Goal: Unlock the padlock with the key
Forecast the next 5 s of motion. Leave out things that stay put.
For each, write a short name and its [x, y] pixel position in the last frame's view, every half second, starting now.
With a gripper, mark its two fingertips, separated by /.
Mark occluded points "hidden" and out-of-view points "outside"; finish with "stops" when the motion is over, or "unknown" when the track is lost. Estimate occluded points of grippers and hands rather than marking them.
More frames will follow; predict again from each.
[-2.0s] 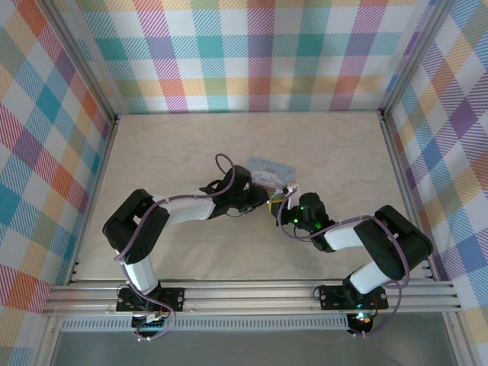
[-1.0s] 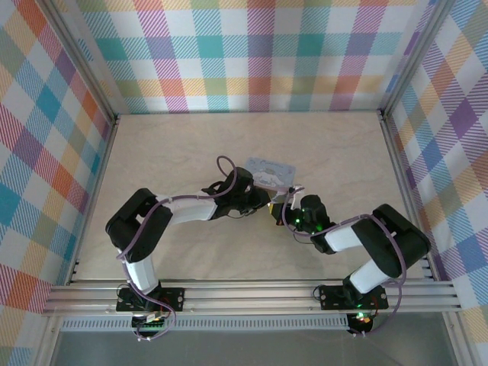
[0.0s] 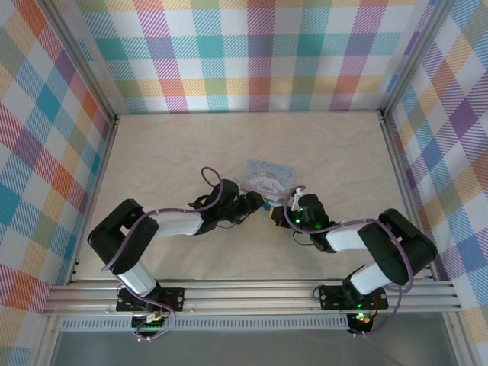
light blue cartoon tin box: [268, 181] [268, 181] [269, 181] [270, 181] [271, 180] [271, 181] [269, 183] [263, 188] [260, 191] stops
small blue padlock: [266, 204] [265, 204] [266, 205] [267, 205] [269, 204] [267, 205] [264, 206] [255, 208] [250, 210] stops
small silver key: [269, 211] [268, 211] [269, 211] [269, 211] [271, 210] [270, 212] [267, 213] [258, 215] [252, 216] hidden hidden
robot's left gripper: [252, 211]/[263, 202] [257, 210]/[262, 203] [263, 208]/[266, 202] [265, 207]/[268, 202] [267, 205]/[268, 203] [267, 205]/[268, 204] [261, 207]/[261, 206] [248, 208]/[249, 208] stops
robot's right gripper: [272, 211]/[272, 211] [270, 210]/[271, 211] [270, 210]/[270, 210] [270, 210]/[270, 210] [271, 210]/[273, 211] [277, 202]/[289, 205] [278, 201]/[300, 195] [272, 214]/[292, 198] [260, 231]/[270, 210] [257, 222]/[261, 211] [254, 218]/[257, 209]

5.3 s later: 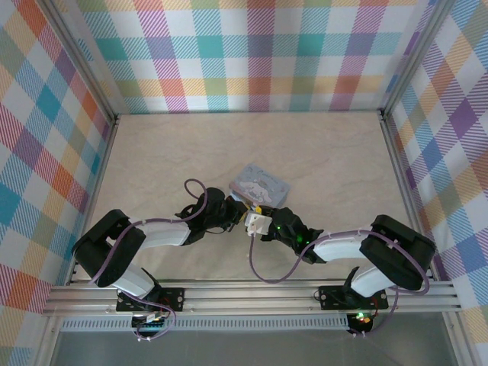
light blue cartoon tin box: [259, 191] [259, 191] [259, 191] [259, 190] [259, 189] [261, 187] [263, 185] [266, 183] [270, 179] [273, 179] [274, 179]
small blue padlock: [251, 209] [251, 209] [251, 210] [250, 209] hidden hidden hidden [262, 204] [267, 201] [272, 203] [273, 204]
robot's left gripper: [247, 210]/[247, 209] [247, 209]/[247, 209] [247, 210]/[247, 209] [246, 209]/[247, 209] [246, 206]/[246, 206] [247, 207]/[247, 207] [248, 212]/[251, 207] [234, 213]/[246, 199] [219, 198]/[234, 180] [236, 184]/[252, 170] [240, 189]/[255, 176]
robot's right gripper: [254, 217]/[256, 210] [253, 219]/[256, 210] [253, 220]/[255, 213] [255, 215]/[255, 214] [254, 211]/[254, 211] [254, 213]/[254, 213] [258, 218]/[258, 217] [263, 214]/[263, 214] [273, 208]/[273, 208] [276, 212]/[276, 212] [275, 214]/[275, 214]

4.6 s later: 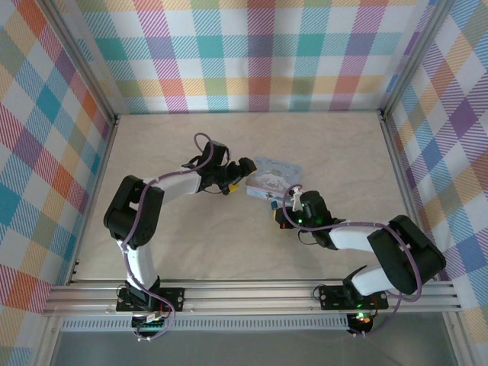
light blue cartoon tin box: [274, 179] [274, 179] [271, 180] [268, 182] [265, 183] stops
robot's left gripper: [238, 184]/[254, 171] [240, 189]/[255, 176] [237, 197]/[251, 184] [234, 201]/[249, 188] [233, 202]/[248, 188] stops
robot's right gripper: [276, 213]/[276, 213] [275, 214]/[275, 214] [278, 214]/[278, 215] [278, 214]/[279, 215] [282, 216]/[286, 217] [281, 206]/[294, 209] [277, 207]/[286, 208] [277, 207]/[283, 206] [273, 204]/[278, 203] [272, 202]/[276, 202] [271, 202]/[274, 202]

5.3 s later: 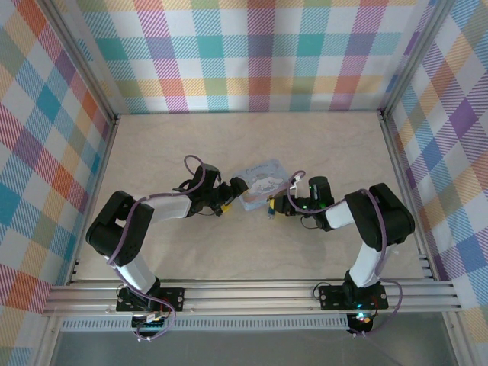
light blue cartoon tin box: [262, 185] [262, 185] [262, 185] [262, 185] [262, 185] [261, 184] [260, 183] [258, 183] [256, 184] [254, 182] [252, 180]
small blue padlock: [271, 210] [271, 210] [269, 209] [270, 209] [271, 208] [272, 206] [274, 203] [276, 200] [281, 198] stops
small silver key: [271, 217] [269, 217] [267, 217] [268, 216] [269, 216] [270, 213] [271, 210] [273, 206] [277, 203] stops
robot's left gripper: [231, 205]/[246, 191] [231, 205]/[246, 191] [231, 205]/[246, 191] [231, 205]/[246, 191] [231, 205]/[246, 191] [231, 205]/[246, 191] [231, 205]/[246, 191] [230, 206]/[246, 191] [225, 208]/[243, 194] [219, 201]/[235, 186] [211, 186]/[229, 173]
robot's right gripper: [270, 203]/[273, 203] [269, 203]/[272, 203] [269, 203]/[270, 203] [271, 204]/[271, 204] [272, 203]/[272, 203] [274, 201]/[274, 201] [276, 196]/[276, 196] [280, 193]/[280, 193] [285, 192]/[285, 192] [293, 185]/[299, 187] [302, 188]/[324, 192]

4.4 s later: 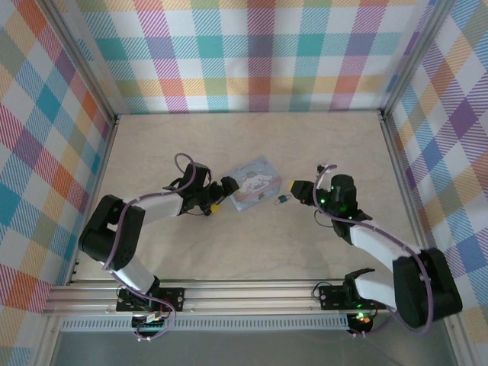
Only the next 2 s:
robot's left gripper: [219, 204]/[236, 189] [213, 190]/[230, 175] [185, 170]/[207, 159] [147, 186]/[175, 179] [148, 189]/[175, 185]
robot's right gripper: [291, 184]/[295, 185] [299, 188]/[319, 192] [324, 182]/[351, 186] [327, 183]/[354, 186] [325, 173]/[350, 174]

